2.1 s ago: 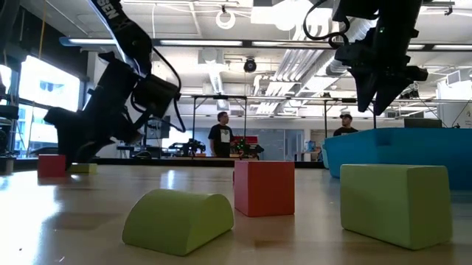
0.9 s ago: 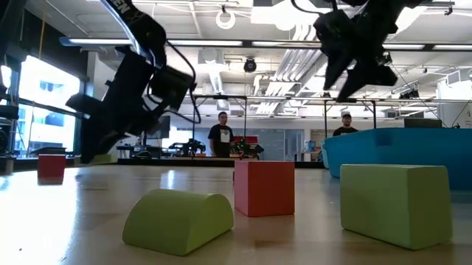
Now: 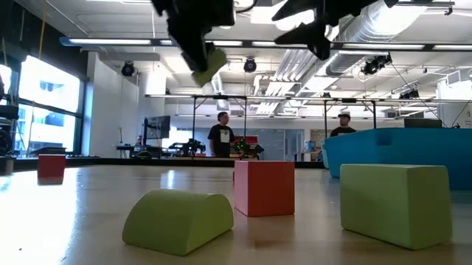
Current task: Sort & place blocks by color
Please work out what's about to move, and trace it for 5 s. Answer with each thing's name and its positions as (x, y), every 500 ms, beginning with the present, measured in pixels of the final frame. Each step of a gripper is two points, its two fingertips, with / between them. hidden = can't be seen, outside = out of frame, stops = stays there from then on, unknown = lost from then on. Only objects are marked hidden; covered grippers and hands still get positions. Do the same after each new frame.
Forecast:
flat green block: (209, 66) (251, 35) (260, 29) (270, 22) (279, 24) (288, 38) (314, 54) hidden hidden hidden hidden
robot's left gripper: (211, 87)/(210, 82) (252, 56)/(253, 49) (271, 40)/(273, 33) (280, 31)/(282, 23) (281, 30)/(284, 21) (280, 33)/(284, 20) (264, 51)/(269, 33) (253, 62)/(257, 45) (250, 64)/(254, 48) stops
robot's right gripper: (273, 21)/(275, 41) outside/(264, 10) outside/(264, 10) outside/(266, 12) (269, 3)/(268, 14) (268, 8)/(268, 19) (296, 44)/(297, 55) (352, 9)/(351, 29) outside outside outside

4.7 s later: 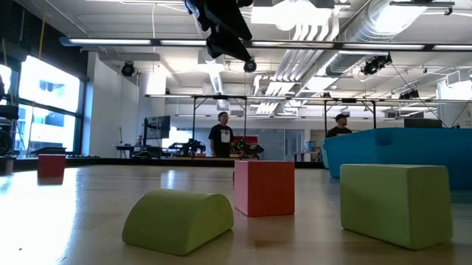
red cube: (265, 188) (265, 188) (265, 188) (265, 188) (265, 188) (265, 188) (265, 188) (265, 188) (265, 188) (262, 187) (285, 152)
robot's left gripper: (251, 64)/(253, 49) (250, 64)/(254, 48) (233, 70)/(241, 50) (232, 61)/(243, 39) (242, 55)/(260, 31) (262, 89)/(285, 71) (264, 137)/(288, 130) (273, 156)/(300, 151) (266, 183)/(291, 190) (277, 195)/(291, 200) (292, 176)/(301, 175)

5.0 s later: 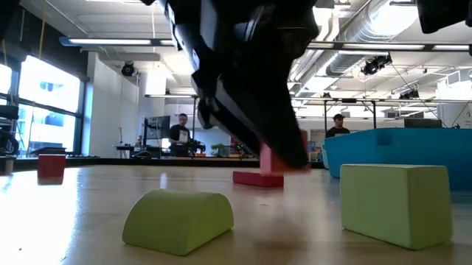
red cube: (285, 152) (301, 82) (295, 60) (283, 47) (282, 31) (285, 28) (287, 29) (288, 30) (286, 29) (296, 54) (336, 99)
robot's left gripper: (292, 176)/(301, 175) (303, 106)/(310, 99) (299, 74)/(302, 63) (286, 57)/(288, 46) (285, 42)/(285, 31) (290, 36)/(290, 25) (292, 37)/(292, 25) (293, 40)/(294, 28) (294, 46)/(294, 24) (281, 60)/(283, 39) (259, 102)/(266, 88)
robot's right gripper: outside (443, 88)/(439, 100) (384, 95)/(383, 103) (309, 73)/(314, 79) (285, 43)/(294, 45) (279, 27)/(289, 29) (280, 26)/(290, 27) (282, 29)/(289, 30) (281, 28)/(287, 30) (289, 53)/(295, 56) (329, 96)/(334, 100)

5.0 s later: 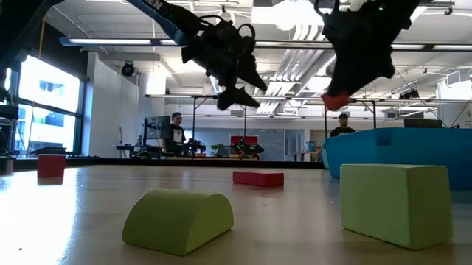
red cube: (336, 99) (403, 115) hidden hidden hidden hidden hidden hidden hidden hidden hidden
robot's left gripper: (259, 102)/(266, 88) (260, 111)/(269, 99) (251, 120)/(263, 112) (236, 108)/(250, 100) (196, 88)/(209, 85) (160, 85)/(167, 88) (147, 66)/(149, 74) (143, 56)/(149, 61) (129, 78)/(134, 81) (134, 79)/(138, 82) (135, 79)/(139, 81)
robot's right gripper: (329, 96)/(334, 100) (402, 117)/(405, 119) (420, 118)/(422, 120) (415, 118)/(416, 121) (394, 107)/(397, 117) (297, 26)/(301, 56) outside (250, 38)/(264, 57) (245, 104)/(266, 116) (239, 125)/(261, 135) (245, 164)/(269, 168)

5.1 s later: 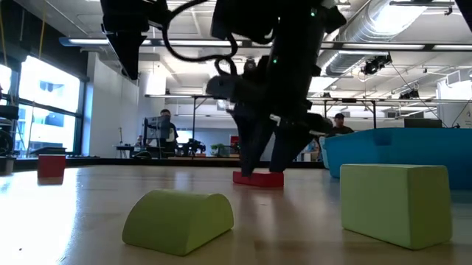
flat red block: (258, 179) (257, 160) (257, 141) (274, 122) (296, 103) (333, 110) (348, 119) hidden hidden hidden hidden
robot's left gripper: (135, 79)/(139, 81) (135, 79)/(139, 81) (144, 78)/(146, 81) (150, 81)/(152, 83) (148, 83)/(153, 85) (150, 85)/(156, 86) (170, 82)/(179, 79) (182, 77)/(192, 74) stops
robot's right gripper: (247, 172)/(271, 175) (263, 183)/(274, 183) (253, 149)/(263, 150) (267, 101)/(273, 99) (295, 100)/(298, 96) (334, 112)/(338, 109) (352, 133)/(357, 130) (357, 140)/(364, 138) (351, 141)/(357, 139) stops

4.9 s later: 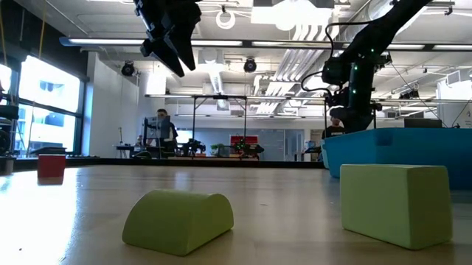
green half-cylinder block: (178, 221) (178, 221) (178, 221) (178, 221) (178, 221) (178, 221) (178, 221) (178, 221) (169, 225) (188, 213) (204, 202)
robot's left gripper: (184, 77)/(195, 72) (187, 74)/(198, 66) (194, 58)/(201, 46) (208, 32)/(210, 11) (226, 56)/(219, 38) (249, 94)/(237, 83) (251, 161)/(232, 172) (257, 197)/(232, 222) (254, 229)/(238, 255) (255, 208)/(251, 215) (257, 185)/(256, 186)
robot's right gripper: (350, 141)/(357, 139) (345, 128)/(353, 127) (324, 99)/(334, 101) (307, 82)/(317, 87) (300, 74)/(312, 80) stops

